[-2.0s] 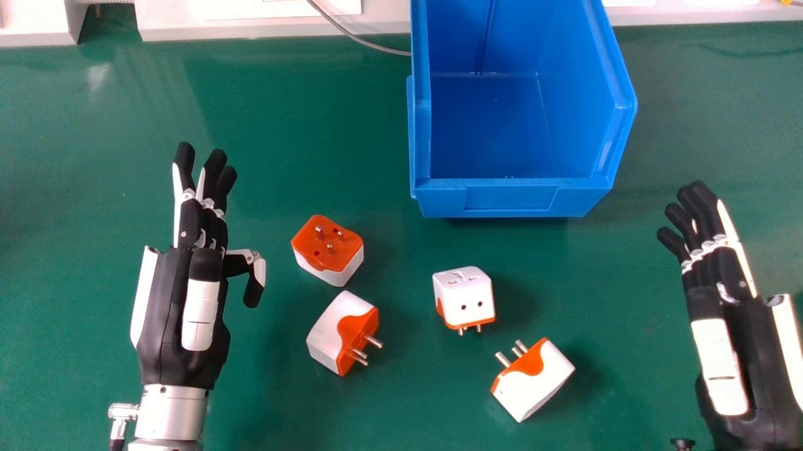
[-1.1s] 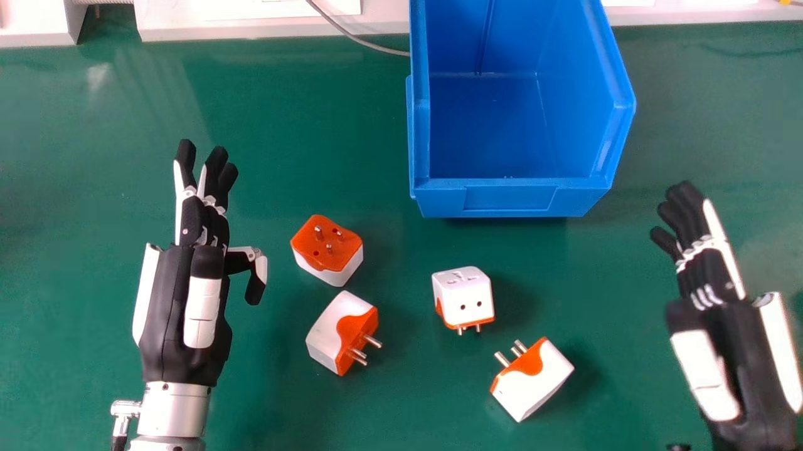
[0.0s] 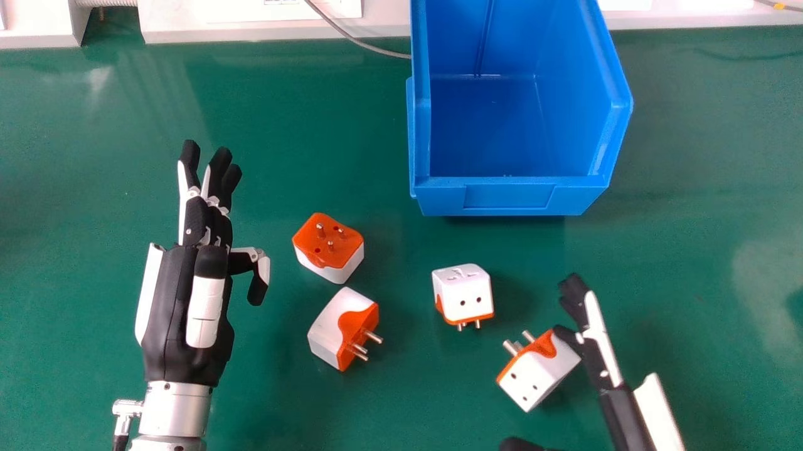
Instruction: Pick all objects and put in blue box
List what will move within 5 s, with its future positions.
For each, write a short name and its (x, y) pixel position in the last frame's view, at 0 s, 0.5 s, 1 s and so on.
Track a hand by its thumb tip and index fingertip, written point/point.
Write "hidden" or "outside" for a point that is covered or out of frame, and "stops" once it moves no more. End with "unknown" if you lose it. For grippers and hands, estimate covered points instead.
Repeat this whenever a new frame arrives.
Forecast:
white and orange plug adapter: (538, 370) (531, 391) (531, 391) (531, 391) (531, 391) (531, 391) (531, 391) (531, 391) (532, 387) (540, 368) (548, 350)
right robot hand: (504, 446)/(573, 278) (504, 450)/(547, 282) (506, 450)/(551, 279) (499, 450)/(544, 284) (502, 450)/(559, 278) (499, 450)/(558, 277) (495, 450)/(551, 281) (497, 444)/(544, 289) (505, 438)/(534, 306) (511, 419)/(544, 298) (516, 400)/(554, 290)

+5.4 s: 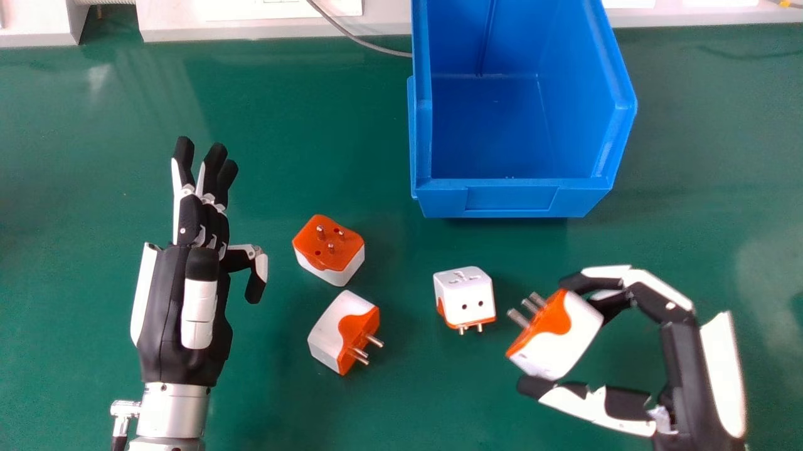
white and orange plug adapter: (555, 335) (574, 236) (565, 123) (540, 49) (511, 8) (506, 5) (508, 18) (491, 59) (503, 103) (517, 130) (514, 132)
right robot hand: (521, 385)/(562, 283) (533, 289)/(592, 181) (520, 182)/(585, 62) (498, 108)/(558, 0) (482, 45)/(528, 0) (478, 41)/(516, 0) (481, 53)/(513, 0) (467, 95)/(493, 11) (460, 103)/(498, 0) (450, 58)/(513, 0) (494, 193)/(568, 34)

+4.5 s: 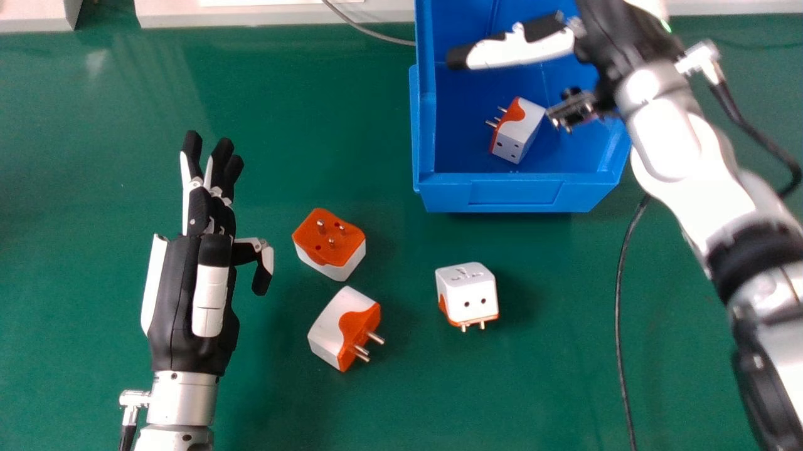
left robot hand: (258, 291)/(193, 135) (259, 291)/(193, 135) (260, 292)/(193, 137) (259, 296)/(192, 140) (258, 295)/(190, 139) (257, 294)/(188, 138) (254, 295)/(184, 138) (250, 295)/(180, 137) stops
right robot hand: (450, 58)/(513, 0) (494, 193)/(568, 34) (506, 305)/(574, 98) (471, 361)/(511, 182) (457, 372)/(489, 191) (447, 379)/(472, 198) (451, 383)/(459, 213) (454, 382)/(451, 223) (452, 376)/(449, 224) (454, 368)/(446, 234) (465, 359)/(453, 258)

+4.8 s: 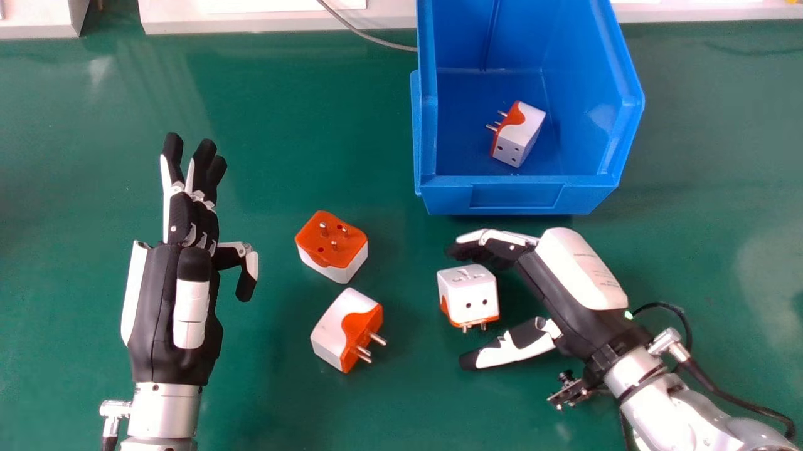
white and orange plug adapter: (468, 297) (472, 307) (472, 307) (487, 248) (518, 147) (506, 43) (482, 1) (471, 8) (474, 29) (481, 55) (467, 114)
left robot hand: (243, 297)/(173, 137) (245, 297)/(176, 137) (248, 297)/(179, 139) (250, 296)/(180, 139) (252, 294)/(181, 137) (253, 291)/(184, 134) stops
right robot hand: (463, 361)/(449, 251) (467, 357)/(458, 268) (468, 352)/(461, 271) (476, 298)/(479, 208) (494, 203)/(516, 100) (481, 98)/(504, 26) (463, 42)/(481, 0) (462, 52)/(469, 0) (469, 76)/(474, 3) (478, 95)/(483, 8) (457, 98)/(482, 0)

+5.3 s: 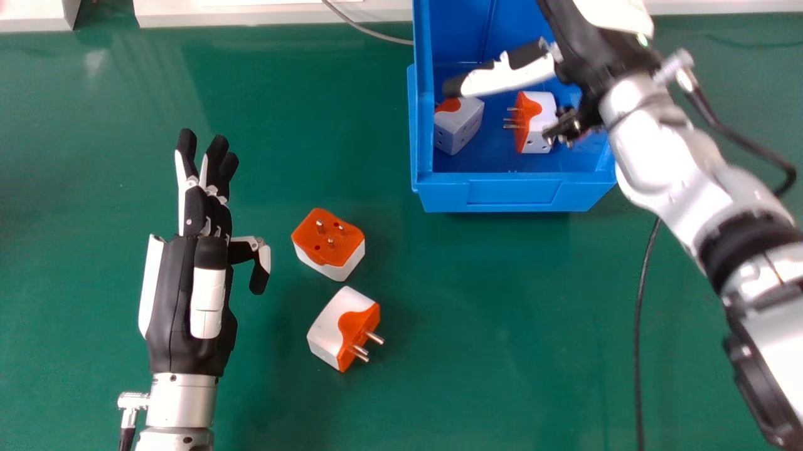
left robot hand: (257, 289)/(187, 133) (257, 293)/(186, 137) (251, 291)/(176, 137) (248, 294)/(172, 140) (248, 294)/(173, 139) (246, 294)/(170, 137) (240, 292)/(165, 135) (236, 291)/(162, 133) (237, 295)/(164, 136) stops
right robot hand: (447, 88)/(479, 0) (473, 224)/(514, 15) (438, 367)/(462, 172) (386, 450)/(381, 258) (380, 450)/(370, 256) (379, 450)/(353, 262) (387, 443)/(354, 267) (384, 428)/(352, 264) (375, 419)/(338, 258) (360, 423)/(318, 264) (346, 426)/(297, 270)

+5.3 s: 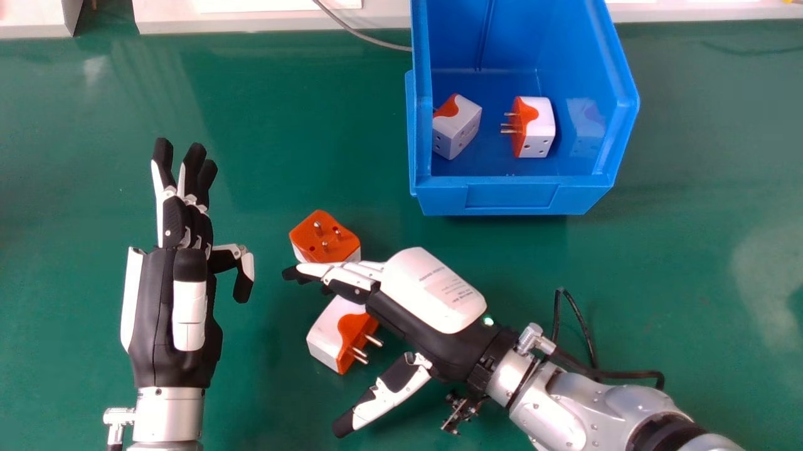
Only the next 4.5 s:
white and orange plug adapter: (344, 331) (355, 338) (364, 341) stops
right robot hand: (338, 428)/(285, 273) (346, 402)/(307, 304) (349, 386)/(319, 316) (360, 354)/(341, 282) (374, 302)/(368, 220) (402, 358)/(374, 232) (417, 394)/(372, 230) (415, 397)/(364, 217) (418, 396)/(373, 227) (404, 403)/(361, 241)

